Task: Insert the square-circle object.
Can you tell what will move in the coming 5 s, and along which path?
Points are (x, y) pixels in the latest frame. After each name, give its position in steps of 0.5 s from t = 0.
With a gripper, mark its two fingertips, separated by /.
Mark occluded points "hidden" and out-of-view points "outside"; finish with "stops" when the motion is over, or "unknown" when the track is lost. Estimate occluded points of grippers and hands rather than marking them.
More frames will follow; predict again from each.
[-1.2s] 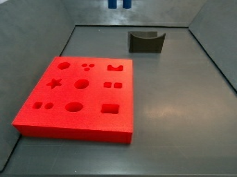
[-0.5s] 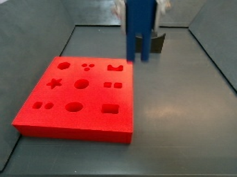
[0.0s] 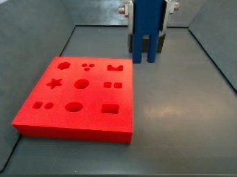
blue two-pronged square-circle peg: (147, 27) (117, 25) (70, 33) (50, 53) (29, 74) (28, 80) (27, 86) (28, 87) (29, 87) (29, 89) hidden
gripper: (157, 29)/(133, 30) (130, 29)/(106, 30) (86, 36)/(62, 37) (42, 69)/(20, 71) (39, 74)/(18, 76) (40, 82)/(20, 82) (37, 90)/(18, 90) (37, 91)/(18, 91) (40, 91)/(20, 90) (39, 90)/(20, 89) (43, 97)/(25, 96)

